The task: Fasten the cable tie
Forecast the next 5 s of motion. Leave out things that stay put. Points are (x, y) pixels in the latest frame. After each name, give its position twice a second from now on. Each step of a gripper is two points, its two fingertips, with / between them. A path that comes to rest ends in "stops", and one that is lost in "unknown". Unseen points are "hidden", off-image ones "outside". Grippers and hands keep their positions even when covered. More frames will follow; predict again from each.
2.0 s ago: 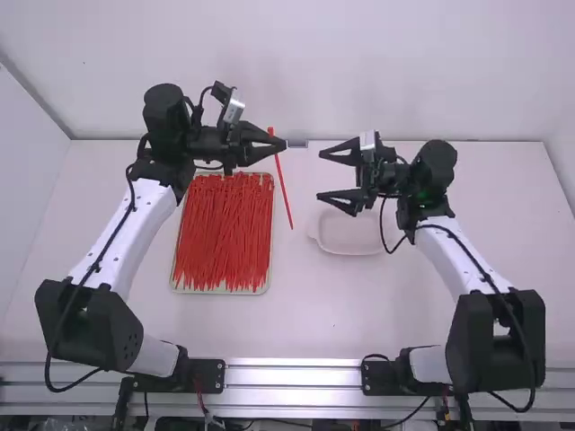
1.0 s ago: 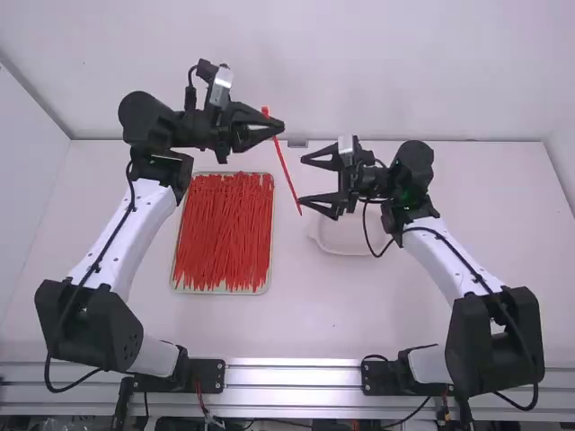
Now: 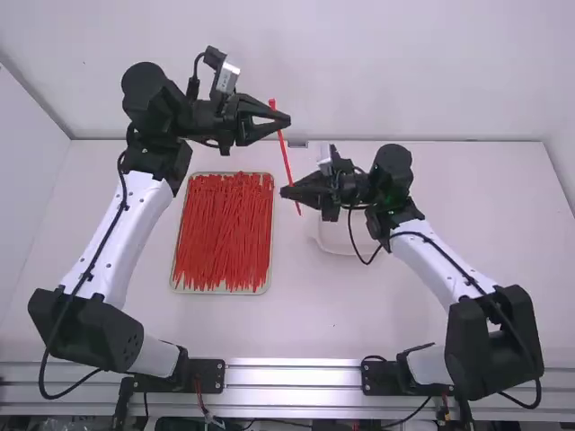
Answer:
red cable tie: (286, 157) (288, 154) (289, 147) (289, 140) (286, 141) (285, 144) (283, 150) (277, 150) (272, 154) (273, 169) (279, 178)
robot's left gripper: (290, 120)/(290, 120) (290, 94)/(288, 130) (288, 89)/(286, 123) (286, 85)/(286, 110) (286, 89)/(285, 103) (285, 96)/(285, 96) (289, 105)/(289, 105) (278, 97)/(278, 97) (273, 99)/(273, 99) (274, 117)/(274, 117) (283, 124)/(283, 124)
robot's right gripper: (282, 192)/(282, 192) (283, 185)/(283, 185) (283, 171)/(283, 171) (280, 169)/(280, 169) (278, 170)/(278, 170) (277, 171)/(277, 171) (276, 194)/(282, 150) (301, 204)/(301, 160) (296, 221)/(292, 173) (303, 227)/(301, 187) (303, 238)/(302, 214)

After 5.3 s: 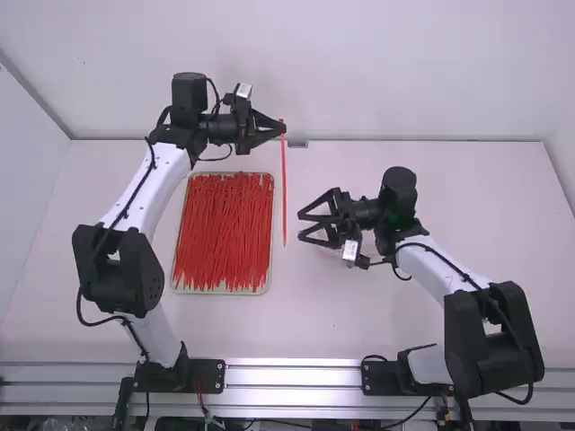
red cable tie: (284, 181) (293, 182) (295, 187) (297, 187) (299, 188) (301, 189) (303, 190) (305, 190) (305, 190) (305, 185) (304, 183)
robot's left gripper: (285, 128)/(285, 128) (294, 128)/(294, 128) (298, 137)/(298, 137) (301, 139)/(301, 139) stops
robot's right gripper: (300, 236)/(300, 217) (297, 234)/(297, 218) (297, 231)/(297, 220) (298, 227)/(298, 223) (299, 224)/(299, 224) (300, 223)/(300, 223) (300, 223)/(300, 223) (300, 220)/(300, 220) (301, 220)/(301, 220) (300, 212)/(300, 212) (297, 215)/(297, 215)

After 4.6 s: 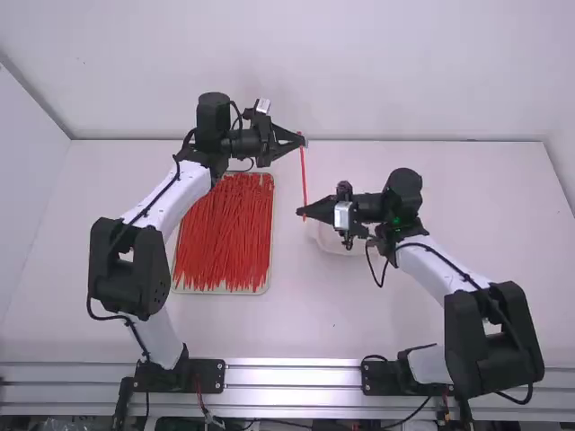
red cable tie: (305, 184) (304, 182) (306, 155) (305, 164) (301, 168) stops
robot's left gripper: (304, 140)/(304, 140) (304, 140)/(304, 140) (307, 124)/(307, 124) (308, 141)/(308, 141) (307, 145)/(307, 145) (307, 149)/(307, 149) stops
robot's right gripper: (298, 211)/(298, 211) (298, 211)/(298, 211) (303, 178)/(303, 178) (298, 177)/(298, 177) (293, 182)/(293, 182) (293, 180)/(293, 180) stops

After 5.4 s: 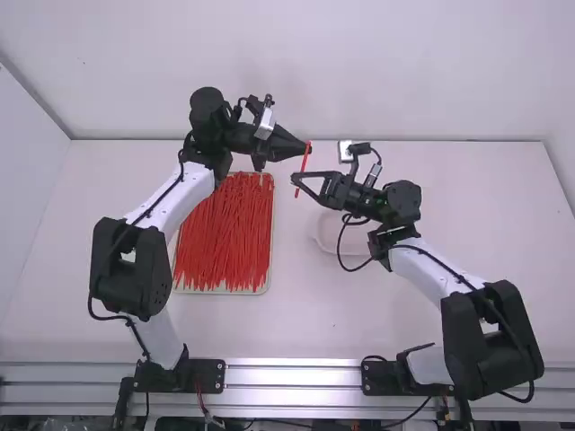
red cable tie: (303, 169) (303, 168) (306, 168) (309, 167) (311, 167) (312, 167) (313, 166) (314, 169) (312, 164) (316, 171) (319, 174)
robot's left gripper: (311, 150)/(311, 150) (311, 150)/(311, 150) (315, 153)/(315, 153) (318, 155)/(318, 155) (319, 155)/(319, 155) (319, 157)/(319, 157) (320, 154)/(320, 154) (321, 158)/(321, 158) (319, 154)/(319, 154) (324, 162)/(324, 162) (329, 165)/(329, 165)
robot's right gripper: (294, 176)/(294, 176) (295, 174)/(295, 174) (299, 170)/(299, 170) (306, 166)/(306, 166) (305, 163)/(305, 163) (308, 161)/(308, 161) (312, 158)/(312, 158) (316, 157)/(316, 157) (324, 149)/(324, 150) (331, 143)/(331, 144) (329, 144)/(329, 145)

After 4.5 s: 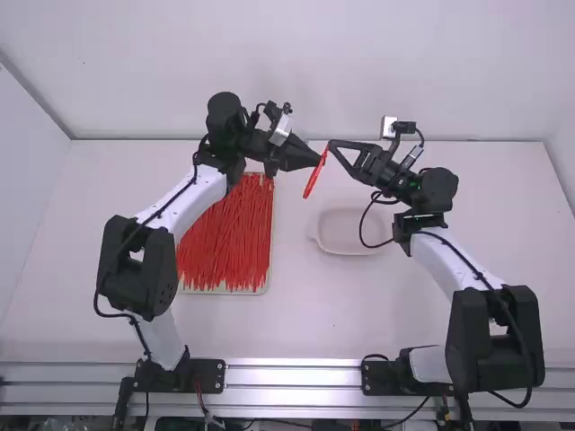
red cable tie: (316, 171) (319, 174) (321, 179) (321, 188) (327, 190) (336, 189) (330, 187) (315, 178) (308, 157) (332, 146) (341, 149)
robot's left gripper: (324, 162)/(324, 162) (329, 165)/(329, 165) (329, 168)/(329, 168) (328, 180)/(328, 180) (323, 199)/(323, 199) (319, 212)/(319, 212) (317, 216)/(317, 216) (304, 203)/(304, 203) (291, 179)/(291, 179) (321, 178)/(321, 178) (325, 180)/(325, 180)
robot's right gripper: (331, 143)/(331, 144) (329, 144)/(329, 145) (329, 146)/(329, 146) (330, 155)/(330, 155) (350, 149)/(350, 149) (373, 143)/(373, 143) (378, 137)/(377, 137) (373, 149)/(367, 144) (341, 176)/(337, 169) (334, 171)/(331, 163) (330, 167)/(329, 164)

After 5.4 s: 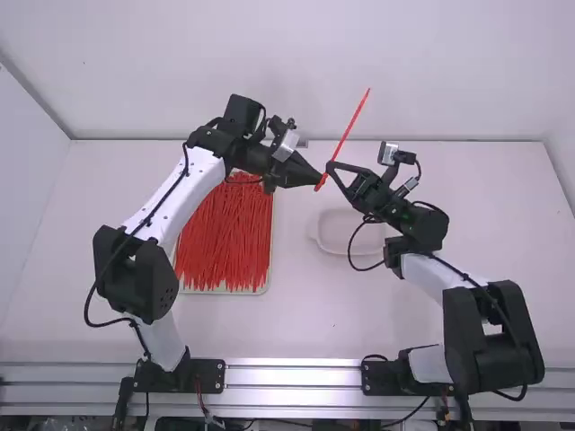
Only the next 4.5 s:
red cable tie: (341, 144) (336, 149) (345, 151) (369, 162) (374, 175) (375, 185) (376, 185) (367, 184) (361, 197) (364, 199)
robot's left gripper: (325, 180)/(325, 180) (326, 175)/(323, 185) (322, 132)/(321, 166) (293, 149)/(307, 162) (282, 165)/(298, 174) (279, 178)/(296, 185) (272, 180)/(291, 185) (267, 181)/(285, 185) (266, 196)/(284, 200) (266, 198)/(284, 202)
robot's right gripper: (328, 165)/(328, 165) (326, 167)/(326, 167) (334, 173)/(334, 173) (359, 179)/(359, 179) (364, 195)/(364, 195) (364, 201)/(364, 201) (368, 200)/(368, 200) (358, 198)/(358, 198) (356, 211)/(356, 211) (359, 214)/(359, 214)

